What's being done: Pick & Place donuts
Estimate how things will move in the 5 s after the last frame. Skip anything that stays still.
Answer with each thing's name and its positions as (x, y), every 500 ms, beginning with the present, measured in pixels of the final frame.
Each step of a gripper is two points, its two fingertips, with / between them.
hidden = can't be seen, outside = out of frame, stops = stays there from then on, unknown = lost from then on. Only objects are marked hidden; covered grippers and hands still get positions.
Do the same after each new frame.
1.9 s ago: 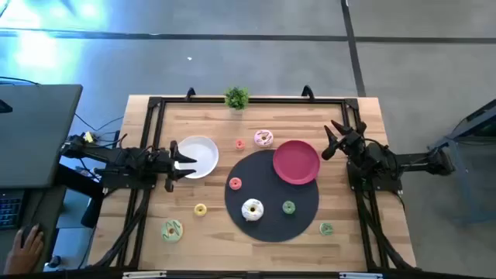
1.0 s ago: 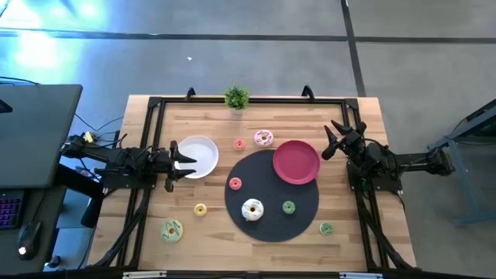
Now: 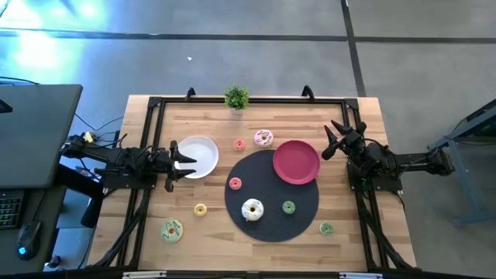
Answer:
robot's left gripper: (197, 162)/(196, 171) (197, 169)/(195, 177) (195, 179)/(191, 186) (195, 180)/(191, 187) (197, 168)/(196, 175) (187, 154)/(186, 162) (188, 156)/(188, 163) (201, 162)/(202, 170) (194, 183)/(192, 191) (180, 208)/(178, 213) (173, 214)/(170, 222)

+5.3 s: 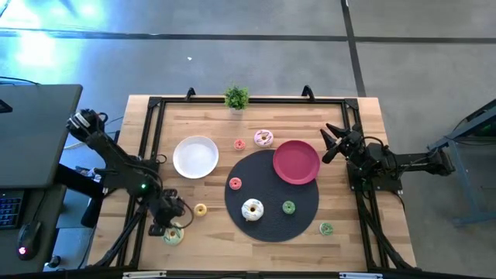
large green iced donut: (173, 233) (174, 233) (187, 220) (195, 184) (199, 152) (195, 148) (195, 147) (195, 146) hidden (195, 146) (195, 146)
robot's left gripper: (174, 218)/(171, 228) (175, 221)/(173, 230) (185, 215)/(185, 216) (186, 165)/(186, 165) (196, 148)/(196, 148) (190, 145)/(193, 147) (193, 138)/(197, 142) (216, 143)/(218, 147) (222, 161)/(223, 166) (235, 189)/(235, 194) (248, 197)/(248, 203)
robot's right gripper: (321, 130)/(326, 125) (320, 130)/(325, 125) (318, 132)/(323, 127) (316, 135)/(321, 130) (314, 140)/(317, 135) (313, 141)/(317, 135) (309, 150)/(311, 143) (293, 159)/(294, 151) (268, 161)/(270, 154) (260, 161)/(262, 154) (261, 160)/(263, 153)

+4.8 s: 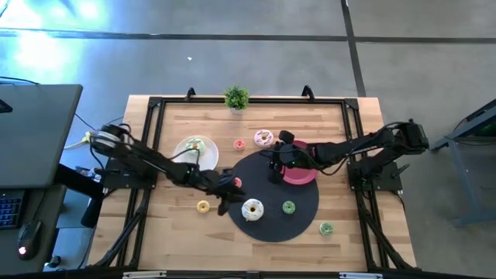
large white sprinkled donut: (253, 209) (255, 212) (238, 191) (221, 170) (210, 160) (203, 158) stops
large pink striped donut: (263, 138) (263, 138) (263, 138) (263, 138) (263, 138) (263, 138) (263, 138) (263, 138) (263, 138) (263, 138) (240, 151)
robot's left gripper: (245, 195)/(245, 201) (253, 203)/(253, 208) (255, 205)/(255, 206) (232, 182)/(232, 182) (195, 151)/(195, 151) (198, 156)/(198, 156) (198, 157)/(201, 160) (199, 149)/(203, 156) (198, 141)/(203, 148) (197, 140)/(202, 148) (192, 134)/(198, 141)
robot's right gripper: (261, 158)/(264, 151) (262, 161)/(263, 153) (262, 162)/(263, 154) (262, 163)/(264, 155) (261, 163)/(263, 156) (260, 163)/(262, 155) (260, 160)/(262, 152) (258, 151)/(261, 141) (262, 147)/(266, 138) (262, 148)/(264, 142) (252, 153)/(252, 152)

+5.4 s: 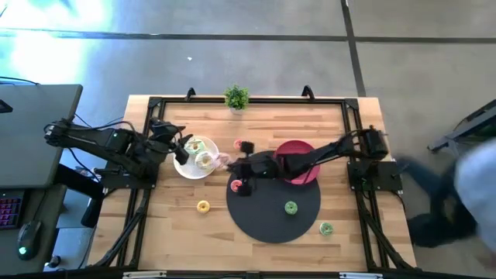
large pink striped donut: (222, 161) (195, 166) stops
robot's left gripper: (186, 127)/(192, 134) (183, 124)/(189, 131) (184, 128)/(190, 135) (180, 141)/(185, 148) (182, 158)/(187, 164) (184, 161)/(188, 167) (197, 162)/(200, 168) (201, 175)/(203, 183) stops
robot's right gripper: (224, 168)/(225, 167) (196, 172)/(196, 171) (195, 168)/(195, 167) (197, 172)/(196, 164) (195, 175)/(194, 166) (197, 171)/(197, 162) (235, 172)/(234, 162) (240, 203)/(238, 194) (236, 194)/(235, 185) (237, 192)/(237, 188) (255, 170)/(255, 170)

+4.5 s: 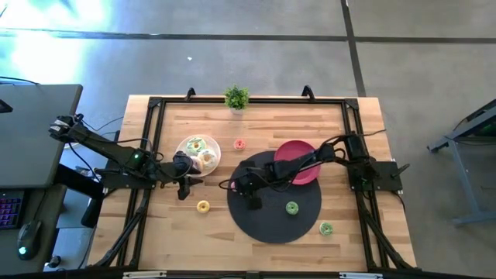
small red donut: (236, 186) hidden hidden hidden hidden (295, 151) stops
robot's right gripper: (237, 192)/(237, 188) (255, 170)/(255, 170) (287, 155)/(287, 155) (292, 153)/(293, 151) (290, 157)/(293, 152) (291, 165)/(294, 157) (291, 209)/(291, 201) (293, 210)/(292, 203) (285, 206)/(285, 205) (304, 161)/(305, 161) (305, 157)/(305, 157)

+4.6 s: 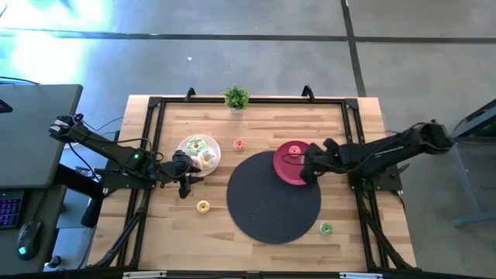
robot's left gripper: (202, 171)/(203, 178) (202, 171)/(203, 179) (202, 171)/(203, 179) (202, 171)/(203, 179) (202, 171)/(204, 178) (213, 164)/(215, 172) (235, 150)/(238, 157) (242, 146)/(245, 152) (243, 147)/(243, 148) (247, 148)/(247, 149) (242, 144)/(245, 152)
robot's right gripper: (308, 160)/(308, 159) (305, 155)/(305, 155) (304, 155)/(307, 152) (299, 155)/(305, 148) (288, 165)/(292, 157) (294, 199)/(296, 190) (297, 203)/(299, 193) stops

